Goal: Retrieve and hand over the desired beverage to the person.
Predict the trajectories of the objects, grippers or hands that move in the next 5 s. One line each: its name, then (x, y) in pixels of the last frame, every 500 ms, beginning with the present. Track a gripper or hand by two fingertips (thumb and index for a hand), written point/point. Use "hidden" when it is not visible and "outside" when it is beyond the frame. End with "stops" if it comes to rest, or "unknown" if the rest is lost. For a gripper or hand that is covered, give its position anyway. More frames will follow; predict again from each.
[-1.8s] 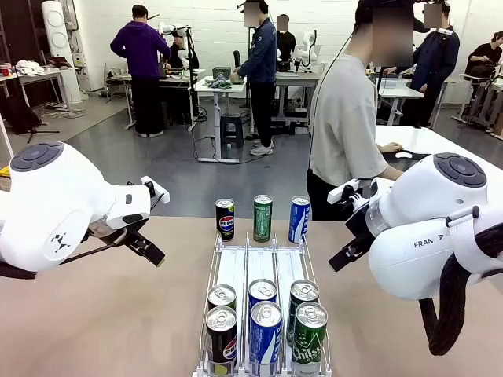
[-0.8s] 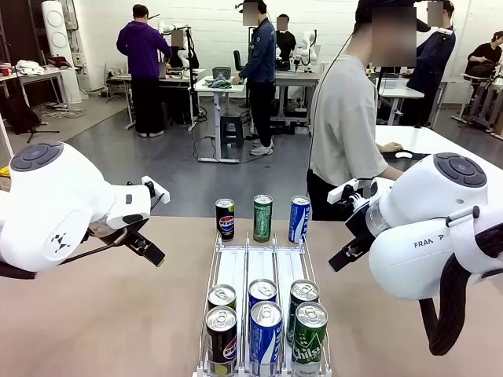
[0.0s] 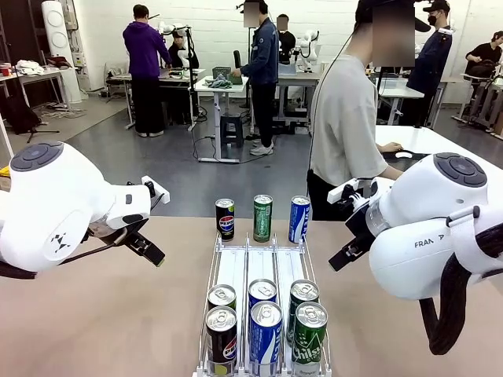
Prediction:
black serving tray: (428, 170) (428, 170) (428, 170) (428, 170) (428, 170) (428, 170) (428, 170) (417, 168) (410, 151) (395, 154) (387, 159)
hand on the left: outside outside outside outside (448, 183)/(445, 189) (449, 183)/(445, 189) (448, 184)/(444, 190) (434, 181)/(430, 188) (431, 161)/(426, 168) (404, 165)/(401, 172) (362, 164)/(356, 171)
hand on the right: (395, 150)/(402, 148) (395, 150)/(402, 148) (395, 150)/(402, 148) (395, 150)/(402, 148) (395, 150)/(402, 148) (396, 150)/(403, 148) (396, 150)/(403, 148) (388, 148)/(394, 149) (382, 133)/(389, 134) (384, 133)/(391, 135) (403, 140)/(399, 146)
robot's left gripper: (161, 263)/(136, 245) (140, 225)/(115, 202) (105, 206)/(76, 175) (121, 196)/(96, 179) (62, 151)/(66, 165) outside outside outside stops
robot's right gripper: (361, 248)/(334, 266) (406, 195)/(372, 218) (438, 214)/(398, 241) (424, 208)/(389, 222) (483, 209)/(479, 190) outside outside outside stops

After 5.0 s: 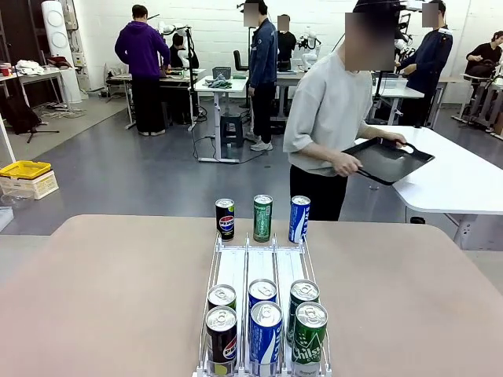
black serving tray: (387, 159) (356, 159) (293, 160) (267, 157) (267, 150) (253, 148) (249, 153) (246, 157) (248, 158) (257, 158) (264, 158)
hand on the left: (362, 164)/(356, 171) (313, 156)/(307, 163) (244, 152)/(241, 161) (219, 145)/(218, 156) (215, 134)/(212, 145) (196, 135)/(195, 146) (187, 139)/(187, 151) (181, 142)/(182, 154) (185, 143)/(185, 155) (196, 145)/(197, 156) (204, 146)/(206, 157)
hand on the right: (403, 140)/(399, 146) (388, 144)/(384, 150) (339, 150)/(336, 158) (323, 148)/(321, 159) (329, 144)/(325, 153) (319, 137)/(315, 146) (314, 140)/(310, 150) (310, 142)/(307, 153) (310, 143)/(307, 155) (315, 147)/(313, 157) (320, 148)/(317, 157)

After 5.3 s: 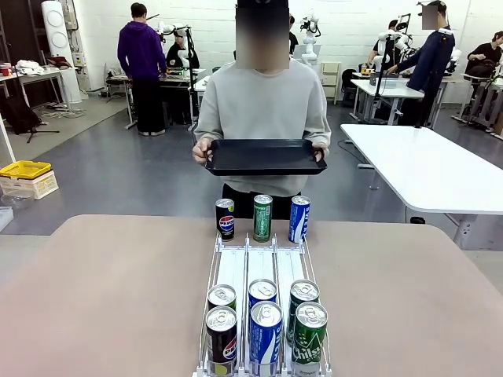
black serving tray: (266, 157) (268, 158) (270, 159) (271, 161) (270, 163) (270, 163) (270, 164) (269, 164) (267, 165) (264, 166) (258, 166)
black Pepsi can: (226, 219) (226, 219) (226, 219) (225, 218) (224, 210) (223, 199) (222, 188) (221, 184) (221, 206) (222, 218) (222, 218)
hand on the left: (207, 146)/(208, 158) (215, 165)/(214, 176) (223, 184)/(221, 194) (228, 197)/(226, 207) (223, 190)/(227, 200) (221, 178)/(226, 187) (218, 167)/(225, 175) (217, 161)/(223, 169) (221, 182)/(219, 190) (217, 187)/(212, 196) (202, 169)/(201, 179)
hand on the right: (321, 147)/(317, 157) (323, 147)/(319, 158) (324, 148)/(321, 159) (324, 149)/(322, 160) (324, 150)/(321, 162) (324, 150)/(321, 162) (324, 151)/(321, 162) (323, 151)/(321, 163) (321, 152)/(318, 164) (317, 153)/(315, 165) (312, 154)/(310, 165)

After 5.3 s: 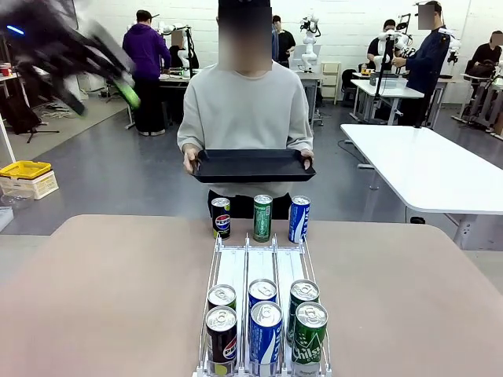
black serving tray: (254, 166) (256, 166) (260, 165) (263, 160) (264, 158) (265, 159) (265, 159) (264, 158) (267, 155) (267, 164) (264, 176)
hand on the right: (309, 154)/(307, 166) (311, 154)/(308, 166) (315, 154)/(313, 166) (320, 150)/(317, 162) (322, 148)/(319, 160) (324, 148)/(320, 160) (324, 148)/(321, 160) (323, 148)/(320, 160) (328, 144)/(325, 155) (332, 149)/(331, 163) (333, 158)/(333, 177)
robot's left gripper: (135, 108)/(90, 118) (182, 225)/(139, 210) (205, 234)/(158, 230) (203, 236)/(157, 231) (208, 241)/(162, 236) (229, 315)/(175, 300) (235, 340)/(178, 326) (239, 336)/(181, 328) (239, 329)/(183, 334) (244, 323)/(191, 327) (247, 320)/(196, 323)

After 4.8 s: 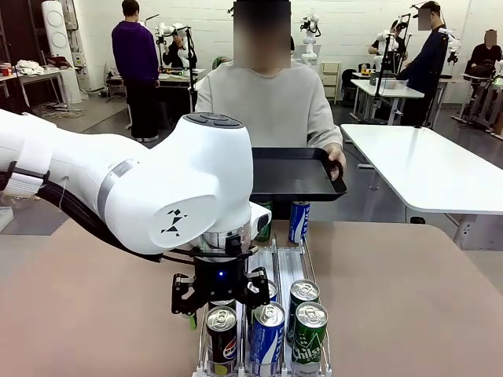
black serving tray: (266, 174) (261, 180) (257, 186) (258, 189) (257, 190) (257, 190) (256, 189) stops
black Pepsi can: (222, 342) (220, 342) (219, 342) (219, 343) (210, 304) (199, 255) (198, 214) stops
black Pepsi can: (222, 317) (222, 317) (222, 317) (222, 317) (222, 328) (221, 342) stops
hand on the right: (333, 157)/(334, 174) (332, 160)/(332, 181) (331, 163)/(329, 188) (332, 165)/(331, 190) (332, 166)/(331, 191) (332, 166)/(331, 190) (332, 164)/(331, 188) stops
robot's left gripper: (249, 320)/(197, 324) (241, 321)/(201, 323) (231, 326)/(207, 327) (228, 329)/(210, 330) (234, 319)/(202, 320) (219, 239)/(178, 238) (217, 186)/(175, 187) stops

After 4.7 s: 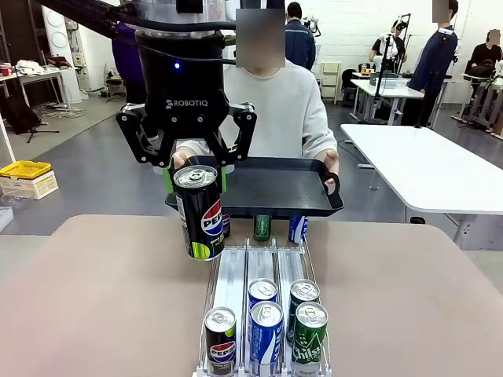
black Pepsi can: (200, 213) (200, 213) (200, 213) (200, 214) (202, 198) (212, 172) (223, 160) (226, 173) (225, 181) stops
hand on the left: (178, 161)/(177, 181) (176, 162)/(176, 181) (175, 163)/(175, 183) (175, 165)/(173, 185) (173, 168)/(174, 189) (171, 171)/(174, 191) (170, 169)/(174, 189) (169, 167)/(174, 187) (172, 171)/(178, 185) (173, 170)/(180, 182) (172, 169)/(180, 180)
robot's left gripper: (219, 187)/(176, 188) (219, 187)/(176, 188) (219, 187)/(176, 188) (219, 187)/(176, 188) (218, 184)/(179, 182) (230, 147)/(201, 148) (234, 143)/(209, 144) (241, 154)/(209, 154) (248, 150)/(209, 149) (248, 149)/(207, 148) (246, 150)/(203, 148)

